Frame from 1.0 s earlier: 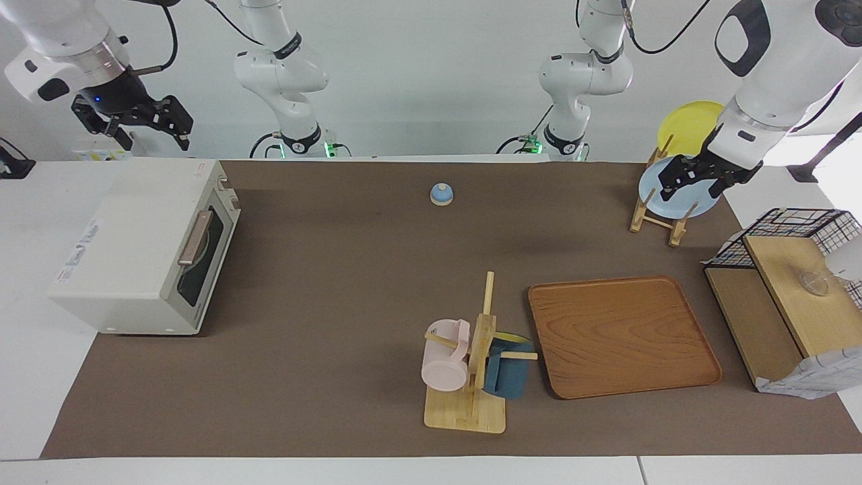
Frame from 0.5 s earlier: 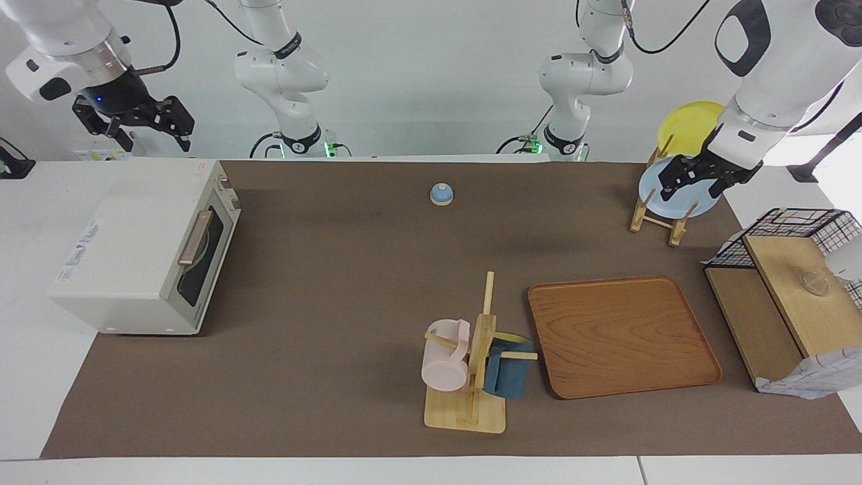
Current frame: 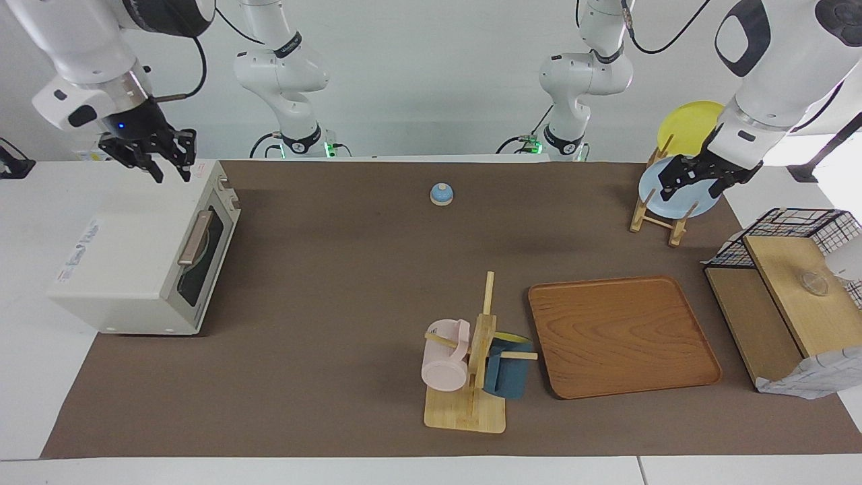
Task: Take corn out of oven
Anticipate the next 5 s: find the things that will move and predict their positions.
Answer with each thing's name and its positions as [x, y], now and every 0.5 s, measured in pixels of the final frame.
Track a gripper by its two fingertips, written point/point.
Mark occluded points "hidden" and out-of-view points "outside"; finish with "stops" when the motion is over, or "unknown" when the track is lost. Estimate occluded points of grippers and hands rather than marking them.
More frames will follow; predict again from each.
toaster oven door: [203, 255] [203, 255] [203, 255] [213, 257] [232, 267] [249, 276] stops
pale green plate: hidden hidden hidden [199, 252] [199, 252] [199, 252] [199, 252] [199, 252] [200, 252] [229, 268] [335, 251]
yellow corn cob: hidden hidden hidden hidden hidden [206, 249] [206, 249] [206, 249] [207, 250] [224, 265] [331, 251]
robot's right gripper: [168, 186]/[190, 185] [202, 229]/[202, 229] [202, 232]/[202, 232] [232, 243]/[233, 243] [277, 279]/[277, 279] [287, 299]/[288, 298] [279, 274]/[301, 275] [233, 257]/[261, 261] [239, 263]/[254, 265] [274, 257]/[275, 257] [393, 250]/[394, 250]

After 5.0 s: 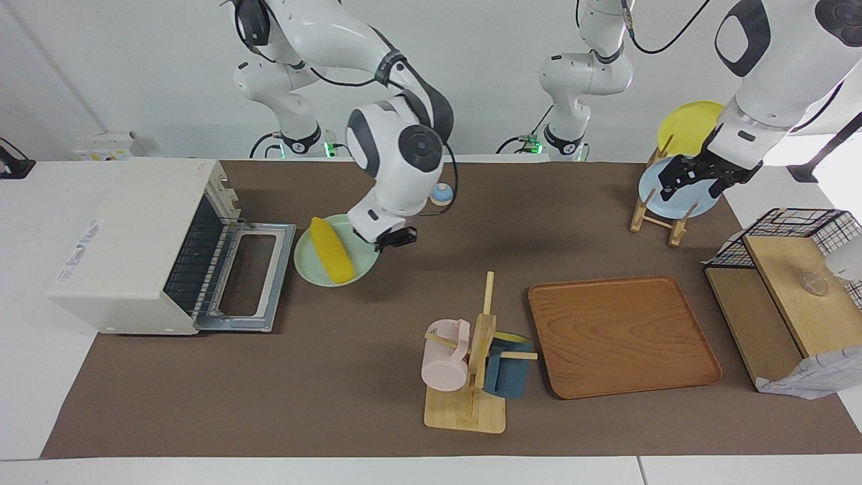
toaster oven door: [249, 276] [249, 276] [249, 276] [249, 276] [249, 276] [249, 276] [239, 269] [205, 255] stops
pale green plate: [335, 251] [447, 257] [455, 263] stops
yellow corn cob: [331, 251] [440, 256] [459, 260] [454, 263] [454, 263] [459, 263] [533, 277] [626, 336] [612, 345] stops
robot's left gripper: [668, 196]/[714, 192] [668, 196]/[714, 192] [662, 194]/[706, 190] [537, 236]/[573, 229] [448, 268]/[481, 258] [453, 284]/[470, 276] [535, 299]/[555, 293] [624, 359]/[645, 353] [609, 359]/[646, 350] [689, 257]/[734, 248] [703, 195]/[751, 191]
robot's right gripper: [393, 250]/[394, 250] [481, 257]/[483, 258] [462, 262]/[488, 271] [326, 271]/[354, 277] [293, 277]/[294, 277] [287, 276]/[287, 276] [271, 261]/[271, 261] [204, 229]/[204, 229] [208, 205]/[236, 202] [156, 137]/[209, 134] [144, 142]/[197, 142]

